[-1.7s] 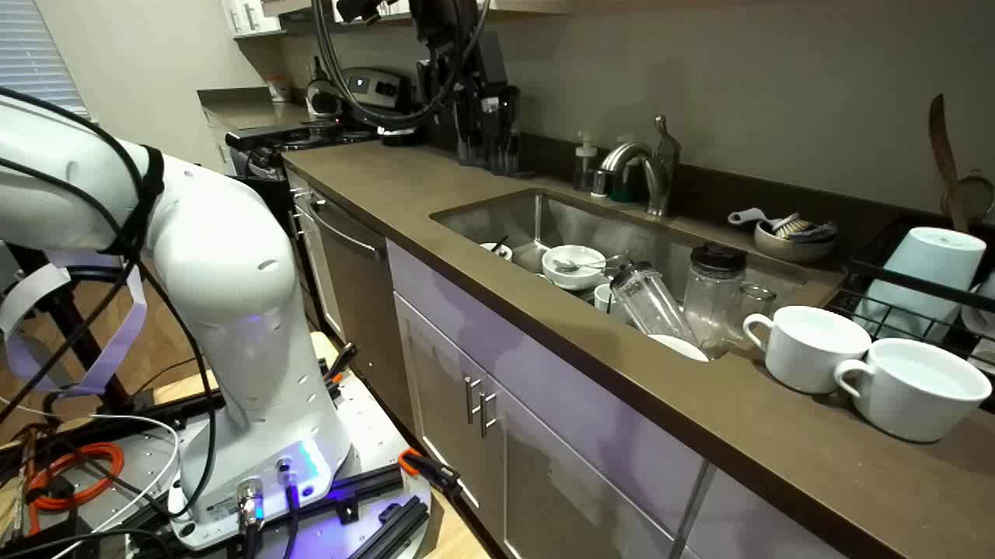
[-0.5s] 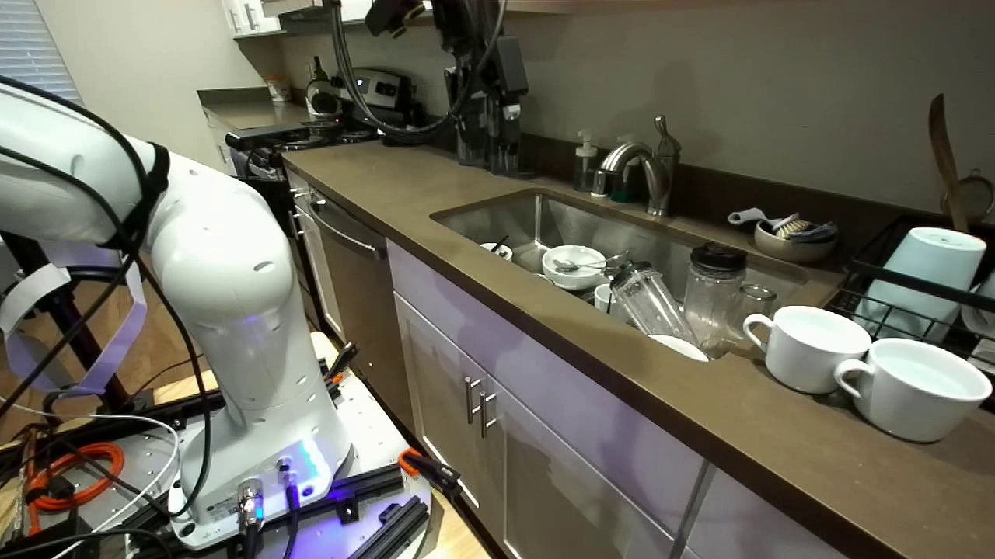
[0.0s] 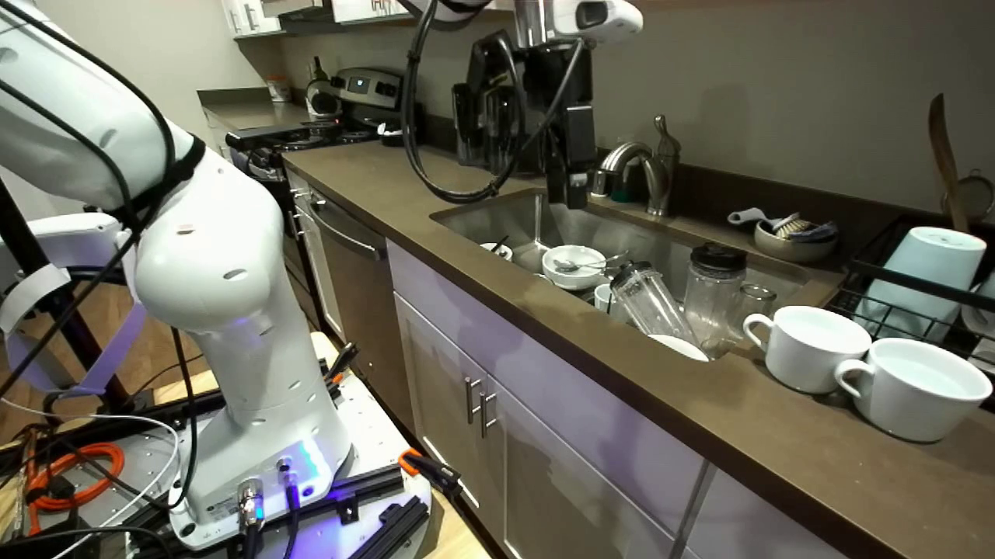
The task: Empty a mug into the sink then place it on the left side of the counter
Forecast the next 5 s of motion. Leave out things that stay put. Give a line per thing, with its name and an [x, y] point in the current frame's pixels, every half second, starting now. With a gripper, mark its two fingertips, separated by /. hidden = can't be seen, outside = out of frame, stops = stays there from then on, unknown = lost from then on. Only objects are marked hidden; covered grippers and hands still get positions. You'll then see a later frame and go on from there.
gripper: [577, 207]/[559, 203] [624, 255]/[622, 241] [669, 278]/[680, 260] [726, 299]/[734, 275] [734, 323]/[746, 298] [731, 326]/[743, 301] [726, 340]/[744, 316] [738, 359]/[754, 334] [764, 361]/[772, 335] [765, 357]/[771, 339] [763, 361]/[769, 343]

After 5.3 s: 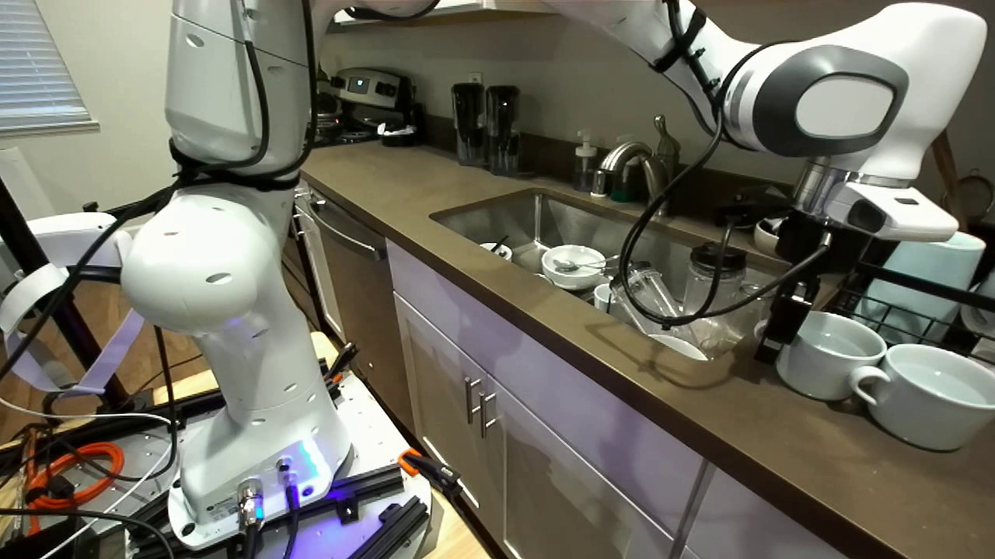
white mug: [824, 354] [829, 356] [834, 358] [835, 359] [836, 360] [831, 359] [814, 353] [794, 344] [744, 305] [681, 266] [653, 250]
gripper: [765, 361]/[772, 342] [773, 357]/[778, 341] [776, 355]/[782, 340] [776, 355]/[781, 341] [772, 360]/[779, 342] [772, 356]/[774, 350] [771, 355]/[773, 350] [733, 339]/[736, 334] [690, 303]/[692, 299] [632, 272]/[631, 268] [611, 259]/[607, 255]

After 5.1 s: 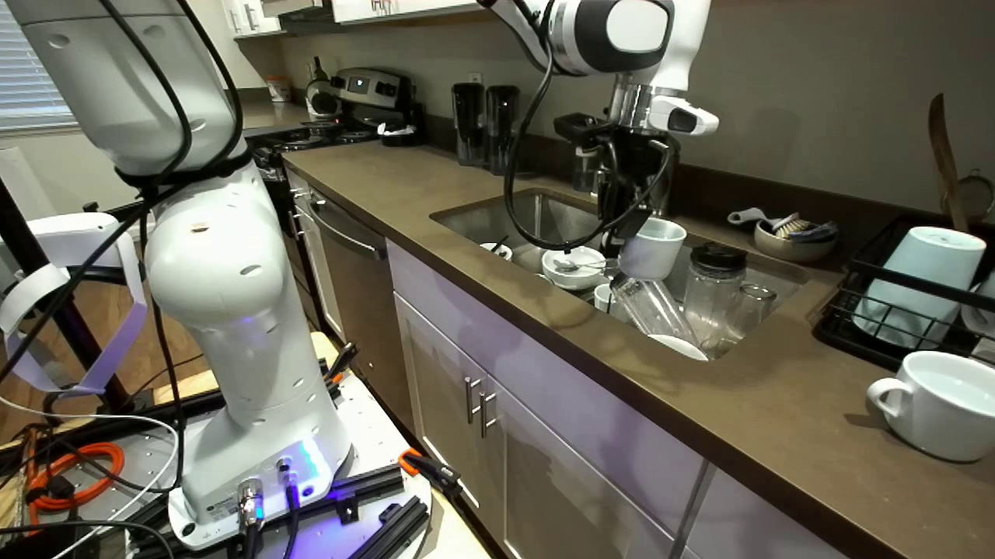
white mug: [650, 248] [631, 244] [613, 239] [598, 234] [602, 230] [607, 230] [618, 224] [631, 209] [635, 206] [628, 217] [612, 229]
gripper: [611, 258]/[607, 254] [609, 260]/[606, 256] [583, 249]/[577, 246] [577, 242]/[570, 242] [595, 232]/[586, 235] [608, 230]/[599, 235] [632, 208]/[624, 215] [646, 177]/[642, 184] [649, 171]/[645, 178] [648, 182]/[645, 188] [624, 203]/[620, 208]

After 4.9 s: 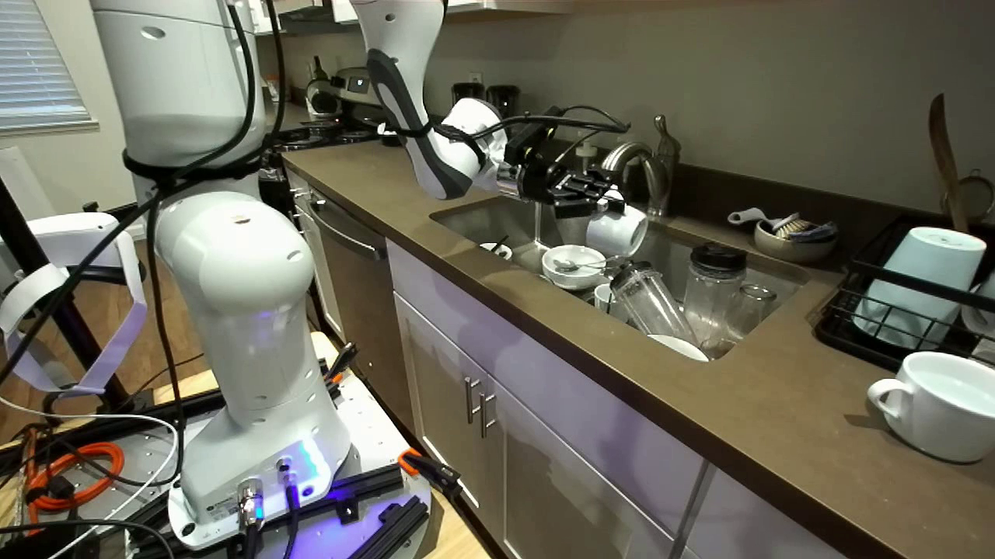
white mug: [617, 228] [575, 231] [552, 218] [530, 205] [504, 198] [478, 193] [459, 189] [449, 189] [442, 188] [435, 186] [434, 185]
gripper: [630, 198]/[626, 204] [595, 213]/[589, 217] [571, 211]/[565, 215] [550, 208]/[544, 211] [516, 199]/[510, 202] [486, 198]/[480, 200] [475, 199]/[469, 200] [465, 200]/[459, 201] [457, 199]/[451, 201] [451, 197]/[446, 198] [449, 194]/[444, 195]

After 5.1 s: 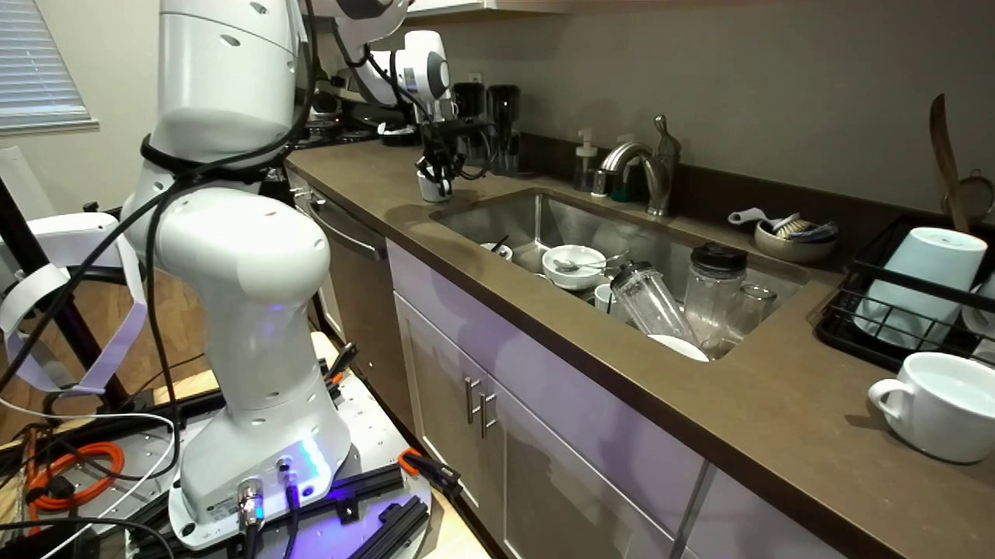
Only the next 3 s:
gripper: [449, 194]/[444, 195] [449, 192]/[444, 193] [452, 191]/[439, 195] [463, 185]/[436, 193] [497, 174]/[466, 183] [537, 158]/[500, 167] [541, 161]/[498, 170]

